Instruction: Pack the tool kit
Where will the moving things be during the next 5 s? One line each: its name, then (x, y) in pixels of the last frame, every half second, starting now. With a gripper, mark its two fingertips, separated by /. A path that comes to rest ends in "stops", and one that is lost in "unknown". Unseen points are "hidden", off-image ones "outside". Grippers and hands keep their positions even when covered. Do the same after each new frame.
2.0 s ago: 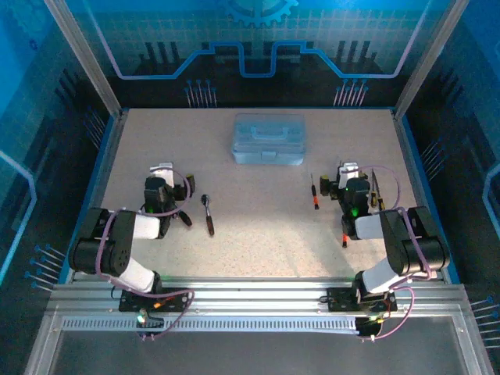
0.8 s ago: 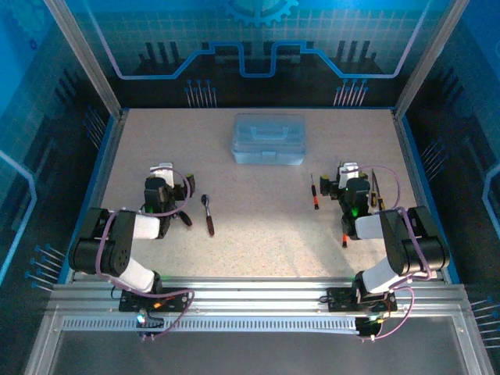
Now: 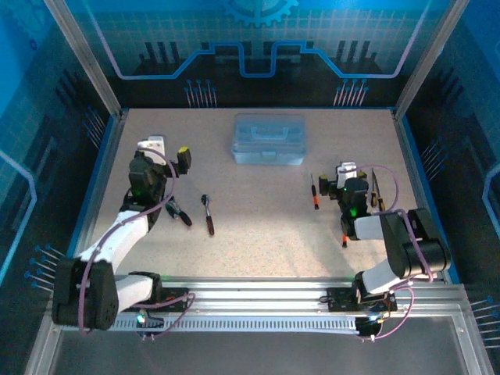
blue plastic toolbox with clear lid: (269, 139) (269, 139) (269, 139) (269, 139) (269, 139) (270, 149) (266, 159) (265, 160) (264, 165) (265, 179) (263, 178)
robot's left gripper: (154, 147)/(183, 148) (143, 135)/(168, 124) (202, 118)/(224, 110) (232, 132)/(254, 128) (228, 139)/(249, 136) (237, 160)/(257, 158) (245, 196)/(268, 197) (233, 145)/(261, 149) (239, 156)/(265, 161) (240, 176)/(266, 179) (243, 161)/(267, 166)
robot's right gripper: (326, 175)/(353, 173) (338, 132)/(364, 136) (323, 153)/(345, 159) (312, 136)/(331, 142) (302, 134)/(316, 138) (296, 136)/(310, 138) (286, 138)/(302, 139) (293, 143)/(311, 144) (299, 172)/(317, 174) (291, 168)/(306, 170) (293, 171)/(310, 174)

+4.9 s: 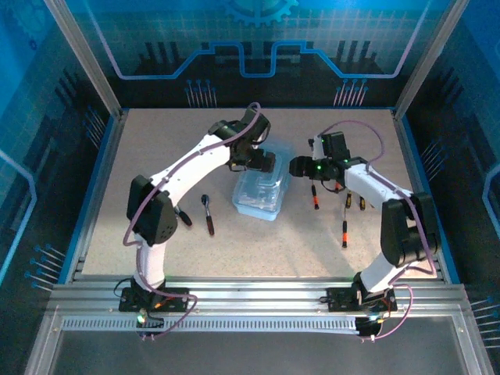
robot's left gripper: (240, 162)/(266, 167) (244, 162)/(266, 168) (238, 163)/(257, 166) (238, 163)/(256, 166) (238, 164)/(256, 165) (237, 163)/(256, 166) (238, 163)/(256, 165) (241, 160)/(259, 162) (242, 160)/(260, 162) stops
robot's right gripper: (292, 168)/(307, 170) (293, 188)/(309, 193) (284, 176)/(292, 184) (281, 172)/(285, 183) (279, 173)/(280, 184) (279, 173)/(280, 183) (284, 169)/(284, 181) (309, 164)/(309, 175) (303, 163)/(311, 171) (296, 170)/(306, 177) (286, 166)/(295, 173)

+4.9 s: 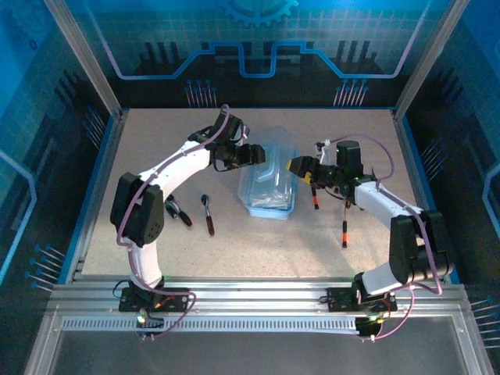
blue plastic toolbox with clear lid: (269, 173) (269, 171) (269, 170) (266, 169) (263, 169) (262, 169) stops
robot's left gripper: (246, 164)/(262, 160) (247, 162)/(264, 156) (229, 151)/(248, 143) (220, 163)/(237, 151) (209, 167)/(226, 154) (204, 172)/(222, 157) (201, 170)/(220, 155) (202, 171)/(221, 156) (197, 174)/(217, 159) (193, 180)/(212, 164) (191, 173)/(210, 157)
robot's right gripper: (287, 167)/(297, 174) (279, 157)/(287, 164) (270, 151)/(278, 157) (250, 144)/(261, 149) (240, 139)/(252, 144) (238, 141)/(250, 145) (303, 138)/(317, 142) (297, 177)/(310, 181) (295, 183)/(306, 186) (294, 180)/(301, 182) (296, 176)/(301, 178)

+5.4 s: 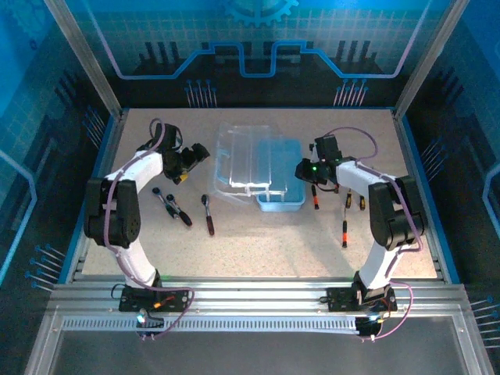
ratchet wrench with green and black handle: (166, 203) (166, 203) (166, 203) (166, 203) (166, 203) (166, 203) (166, 203) (168, 201) (174, 193) (184, 186) (215, 182)
robot's left gripper: (188, 175)/(206, 158) (191, 169)/(208, 153) (191, 169)/(208, 153) (171, 153)/(190, 135) (157, 212)/(171, 198) (155, 196)/(160, 190) (158, 203)/(163, 198) (159, 201)/(160, 199) (155, 194)/(157, 193) (181, 177)/(183, 176) (218, 173)/(219, 173)
robot's right gripper: (298, 173)/(302, 175) (300, 166)/(303, 167) (299, 165)/(303, 166) (297, 149)/(309, 152) (278, 186)/(291, 185) (283, 193)/(295, 192) (284, 196)/(296, 195) (284, 195)/(296, 194) (284, 195)/(296, 194) (263, 192)/(277, 188) (227, 201)/(241, 195)

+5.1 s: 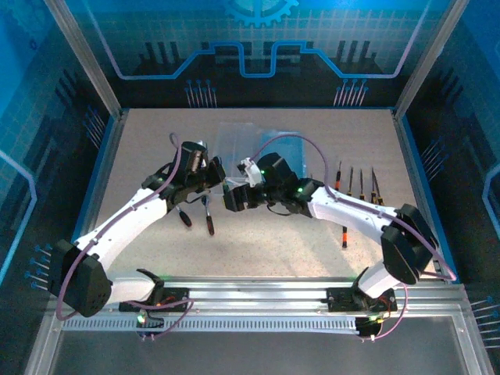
ratchet wrench with green and black handle: (223, 180) (228, 179) (247, 168) (277, 155) (288, 154) (286, 160) (285, 161) (284, 161) (278, 163) (271, 166) (269, 167)
robot's left gripper: (221, 172)/(222, 172) (227, 170)/(229, 169) (210, 167)/(229, 158) (183, 190)/(204, 178) (179, 199)/(200, 186) (180, 202)/(202, 188) (180, 202)/(202, 188) (182, 202)/(204, 188) (182, 202)/(204, 188) (184, 202)/(200, 191) (172, 208)/(185, 198)
robot's right gripper: (224, 201)/(237, 196) (227, 195)/(230, 195) (237, 195)/(240, 195) (286, 166)/(290, 166) (282, 166)/(286, 167) (282, 172)/(285, 172) (282, 174)/(285, 175) (281, 173)/(285, 174) (278, 172)/(285, 173) (289, 159)/(290, 159) (297, 177)/(300, 177)

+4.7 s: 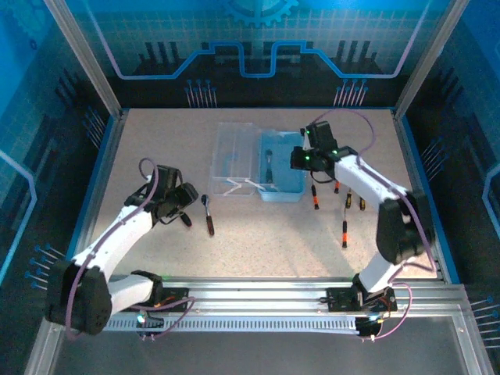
ratchet wrench with black and red handle: (180, 210) (180, 210) (180, 210) (180, 211) (184, 200) (211, 195) (228, 194) (235, 193) (250, 184) (276, 162) (284, 158)
robot's left gripper: (179, 203)/(192, 194) (173, 207)/(186, 198) (171, 205)/(176, 202) (174, 205)/(177, 203) (174, 192)/(176, 191) (212, 181)/(214, 180) (226, 182)/(228, 181) (228, 179)/(230, 179) (187, 179)/(212, 168) (179, 214)/(203, 201) (179, 223)/(202, 209)
robot's right gripper: (294, 159)/(295, 159) (301, 188)/(305, 189) (304, 195)/(307, 195) (296, 196)/(312, 197) (283, 201)/(298, 200) (237, 210)/(251, 204) (227, 207)/(238, 205) (231, 202)/(232, 202) (256, 192)/(258, 191) (288, 165)/(290, 166) (282, 168)/(284, 168)

